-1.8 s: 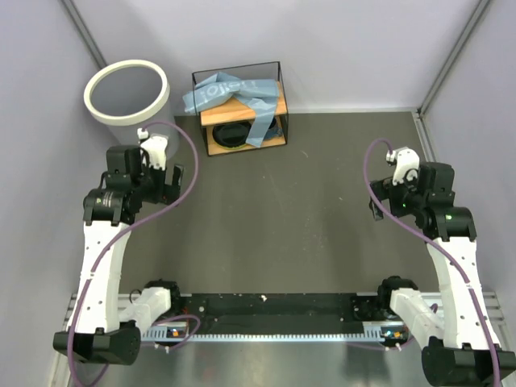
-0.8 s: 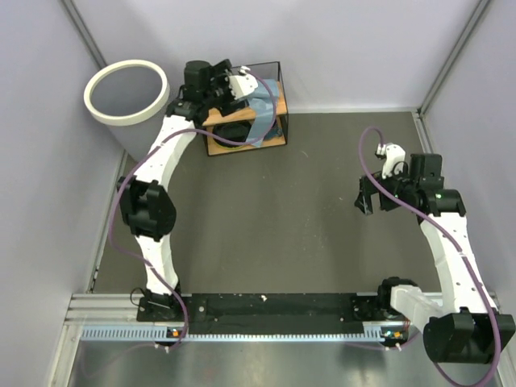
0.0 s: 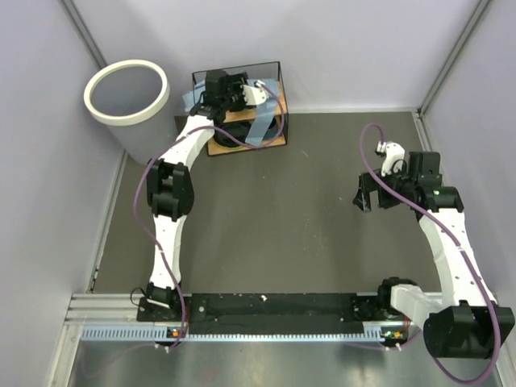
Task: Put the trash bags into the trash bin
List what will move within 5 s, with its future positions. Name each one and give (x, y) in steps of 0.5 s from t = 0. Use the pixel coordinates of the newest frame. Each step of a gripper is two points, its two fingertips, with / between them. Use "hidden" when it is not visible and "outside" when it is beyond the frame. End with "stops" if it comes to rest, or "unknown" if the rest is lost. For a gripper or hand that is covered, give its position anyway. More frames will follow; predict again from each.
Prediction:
bundle of blue trash bags: (238, 98) (251, 85) (267, 83) (275, 133) (269, 204) (267, 192) (273, 172) (279, 183) (277, 204) stops
single blue trash bag: (238, 98) (251, 85) (267, 83) (275, 133) (269, 204) (267, 192) (273, 172) (279, 183) (277, 204) stops
robot's left gripper: (237, 80)/(243, 96) (243, 83)/(243, 83) (244, 43)/(244, 43) (266, 119)/(266, 119) (274, 217)/(274, 217) (276, 228)/(276, 228) (277, 139)/(277, 139) (275, 218)/(277, 243) (271, 186)/(274, 200) (270, 199)/(273, 208) (266, 207)/(267, 210)
robot's right gripper: (355, 201)/(380, 193) (355, 200)/(380, 192) (355, 200)/(379, 192) (355, 198)/(378, 182) (346, 223)/(360, 196) (343, 227)/(356, 198) (345, 200)/(365, 181) (353, 198)/(373, 186) (334, 201)/(350, 193) (333, 198)/(349, 191) (333, 196)/(349, 190)

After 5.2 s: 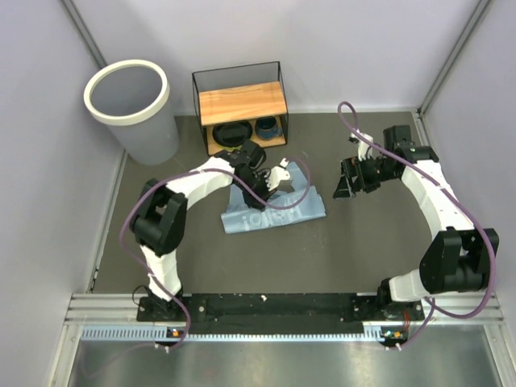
bundle of blue trash bags: (273, 206) (277, 216) (277, 218) stops
single blue trash bag: (273, 206) (277, 216) (277, 218) stops
robot's left gripper: (264, 211)/(264, 211) (264, 247)/(263, 257) (261, 203)/(265, 218) (252, 174)/(259, 184) (237, 174)/(242, 187) (237, 183)/(238, 188) (233, 197)/(233, 197) (231, 203)/(231, 204) (208, 175)/(218, 185) (213, 175)/(223, 184) (220, 184)/(220, 184)
robot's right gripper: (334, 197)/(350, 190) (334, 197)/(350, 191) (325, 199)/(340, 196) (313, 185)/(326, 182) (309, 181)/(322, 178) stops

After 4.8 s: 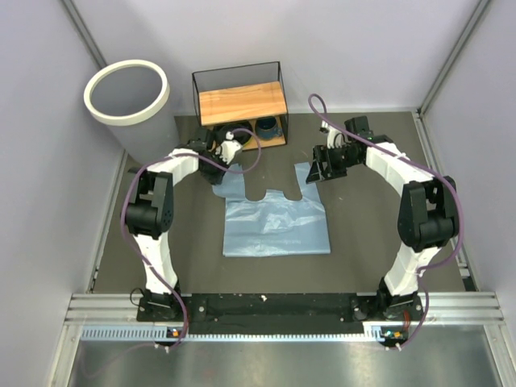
single blue trash bag: (274, 220) (274, 220) (274, 220) (274, 220) (274, 220) (273, 219) (272, 217) (271, 218) (272, 215) (305, 191) (341, 165)
robot's left gripper: (219, 182)/(220, 183) (217, 173)/(223, 178) (212, 179)/(222, 188) (213, 173)/(223, 187) (216, 174)/(222, 183) (218, 182)/(218, 182) (239, 158)/(239, 158) (250, 165)/(250, 165) (252, 166)/(252, 166) (232, 151)/(243, 171) (238, 196)/(244, 217)
robot's right gripper: (307, 182)/(319, 180) (306, 180)/(319, 178) (306, 181)/(319, 178) (306, 181)/(319, 179) (307, 182)/(320, 179) (306, 182)/(318, 179) (291, 187)/(302, 174) (266, 206)/(268, 180) (254, 197)/(255, 185) (285, 148)/(285, 148) (352, 110)/(352, 110)

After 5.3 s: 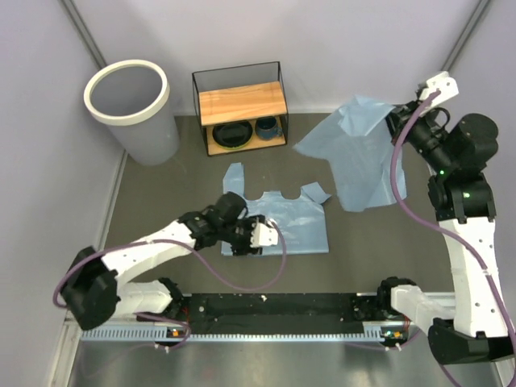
bundle of blue trash bags: (275, 221) (274, 222) (272, 223) (272, 216) (272, 215) (272, 198) (269, 131) (266, 64) (260, 57) (251, 81) (240, 92)
single blue trash bag: (360, 152) (379, 156) (384, 159) (380, 163) (378, 165) (376, 167) (375, 169) (374, 172) (375, 174) (375, 176) (365, 169)
robot's left gripper: (258, 233)/(257, 250) (269, 247)/(267, 254) (269, 256)/(269, 256) (259, 199)/(260, 208) (269, 202)/(271, 229) (271, 209)/(271, 232) (271, 190)/(271, 190) (244, 48)/(244, 48) (245, 70)/(245, 70) (235, 87)/(237, 90) (230, 73)/(248, 96)
robot's right gripper: (382, 106)/(382, 106) (394, 114)/(394, 114) (392, 116)/(392, 116) (388, 120)/(388, 120) (384, 125)/(384, 125) (383, 127)/(383, 127) (386, 127)/(386, 127) (385, 129)/(385, 129) (383, 133)/(383, 133) (383, 134)/(383, 134) (371, 133)/(371, 133)

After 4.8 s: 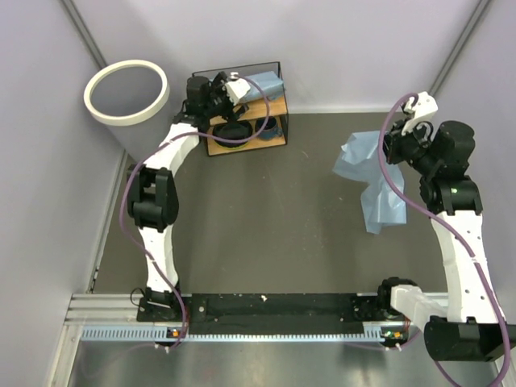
single blue trash bag: (373, 177) (353, 157) (332, 184) (311, 217) (280, 222) (247, 229) (231, 235) (228, 237) stops
robot's left gripper: (230, 88)/(244, 108) (231, 77)/(248, 101) (264, 164)/(269, 197) (286, 187)/(287, 210) (254, 171)/(254, 171) (217, 247)/(213, 263) (256, 218)/(254, 240) (265, 236)/(272, 247) (263, 220)/(274, 227) (262, 216)/(275, 222) (270, 210)/(283, 219)
robot's right gripper: (378, 135)/(378, 135) (350, 119)/(350, 119) (315, 170)/(315, 170) (294, 194)/(294, 194) (319, 168)/(327, 163) (314, 204)/(325, 202) (312, 215)/(321, 215) (309, 214)/(318, 215) stops

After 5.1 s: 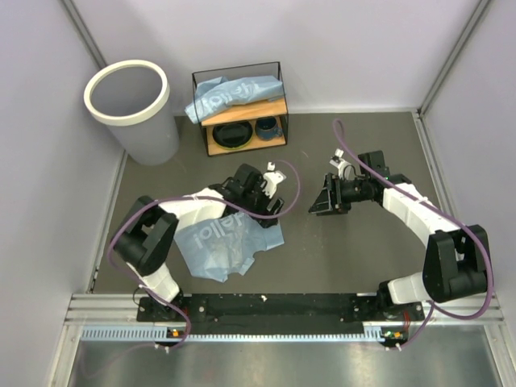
single blue trash bag: (226, 237) (227, 237) (228, 236) (227, 235) (229, 234) (229, 232) (227, 230) (229, 231) (240, 233) (248, 232) (256, 234)
robot's left gripper: (264, 209)/(277, 222) (264, 206)/(272, 226) (274, 218)/(274, 218) (272, 198)/(280, 214) (268, 200)/(276, 218) (274, 213)/(274, 213) (284, 198)/(284, 198) (290, 208)/(290, 208) (286, 194)/(287, 200) (263, 204)/(266, 218) (268, 201)/(269, 210)
robot's right gripper: (308, 212)/(316, 213) (314, 207)/(322, 210) (316, 208)/(323, 211) (313, 207)/(322, 210) (316, 204)/(327, 208) (316, 203)/(327, 206) (302, 209)/(312, 207) (294, 219)/(299, 199) (290, 202)/(290, 202) (294, 203)/(294, 203) (292, 210)/(292, 210)

